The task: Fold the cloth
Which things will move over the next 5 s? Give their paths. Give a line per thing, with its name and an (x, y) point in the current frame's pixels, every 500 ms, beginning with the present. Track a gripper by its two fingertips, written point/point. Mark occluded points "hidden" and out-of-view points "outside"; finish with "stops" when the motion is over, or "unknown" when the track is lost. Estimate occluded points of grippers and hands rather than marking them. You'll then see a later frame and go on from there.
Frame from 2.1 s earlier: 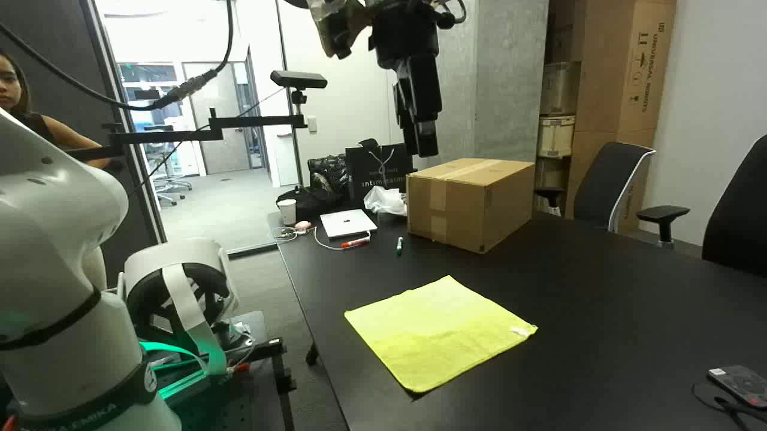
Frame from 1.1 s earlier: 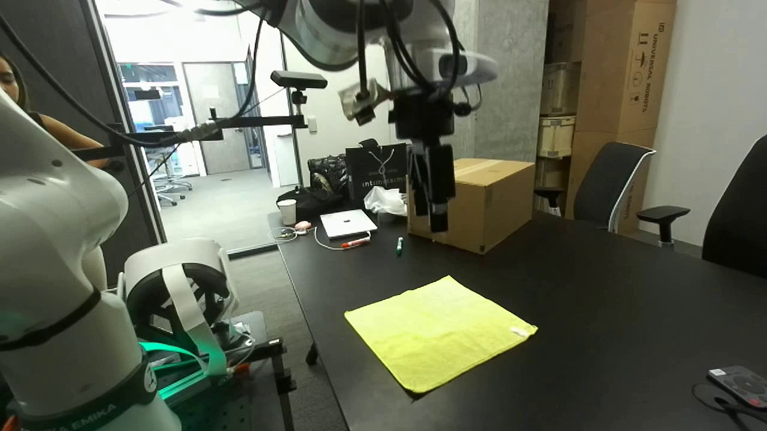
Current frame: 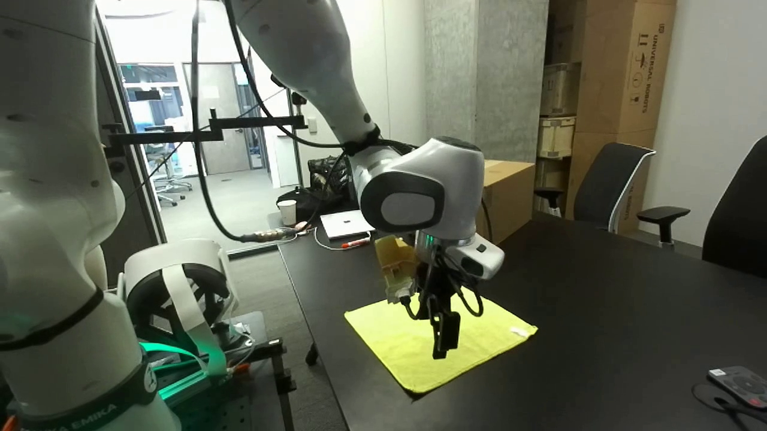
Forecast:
gripper: (440, 357)/(425, 321) (431, 375)/(419, 339) (422, 395)/(413, 356) (423, 405)/(415, 366) (429, 401)/(420, 363) (425, 399)/(416, 361) (418, 397)/(410, 360) (418, 394)/(413, 367) (421, 383)/(419, 372) (427, 368)/(426, 366) (437, 347)/(436, 345)

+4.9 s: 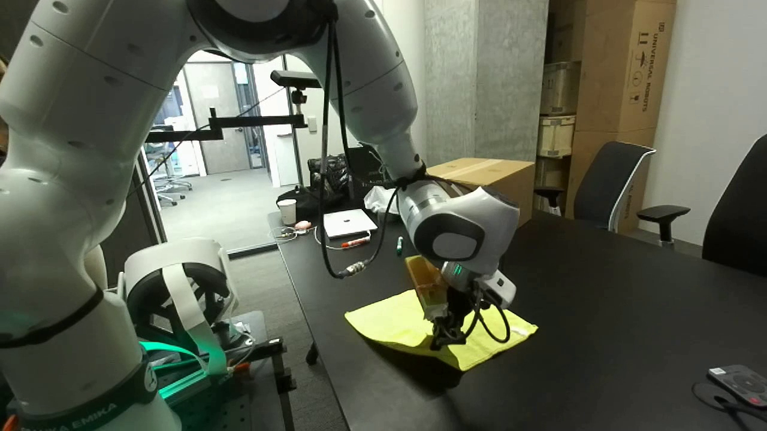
yellow cloth: (442, 323) (448, 319) (452, 316) (455, 315) stops
gripper: (435, 351)/(434, 349) (449, 318)/(448, 317) (456, 303)/(456, 302) (486, 303)/(486, 303) (499, 302)/(499, 301) (513, 296)/(511, 292) (526, 296)/(519, 283) (528, 290)/(506, 275) (526, 288)/(491, 277) (508, 297)/(470, 289) (467, 325)/(428, 312)

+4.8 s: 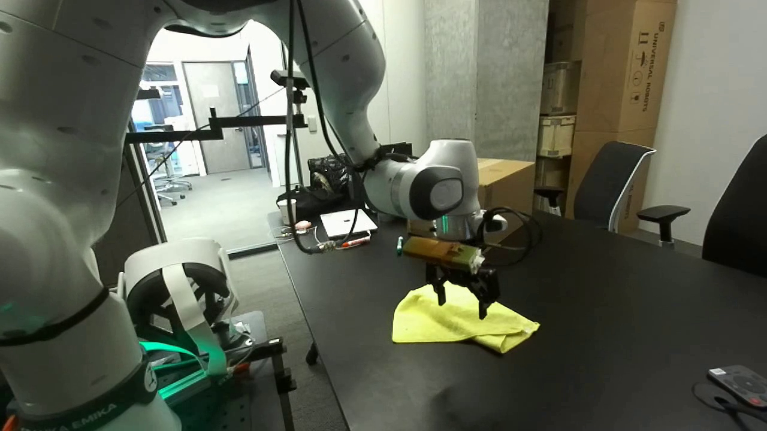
gripper: (482, 317)/(444, 306) (458, 317)/(418, 308) (446, 298)/(408, 297) (453, 305)/(416, 301) (440, 314)/(403, 309) (416, 308)/(381, 303) (398, 314)/(364, 311) (401, 325)/(367, 323) (410, 328)/(375, 326) (413, 331)/(379, 330) (413, 333)/(379, 332)

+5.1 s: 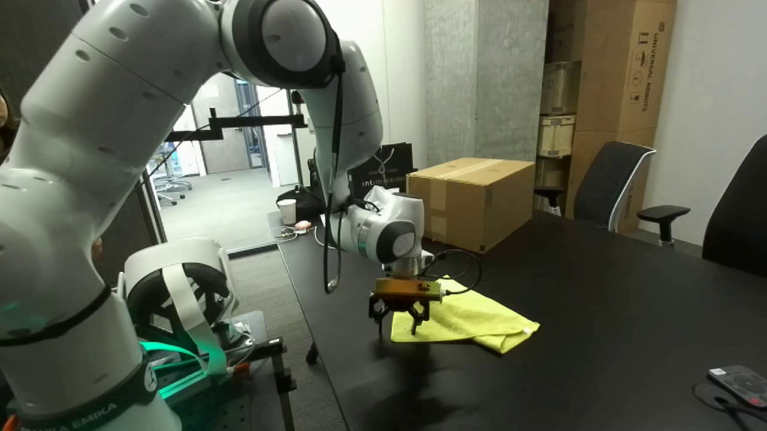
gripper: (413, 333)/(382, 332) (404, 333)/(393, 332) (400, 330)/(397, 330) (406, 312)/(404, 312) (430, 288)/(428, 288) (449, 259)/(448, 259) (451, 256)/(449, 256) (478, 256)/(463, 265) (532, 258)/(497, 272) (545, 274)/(501, 279) (505, 265)/(467, 260)

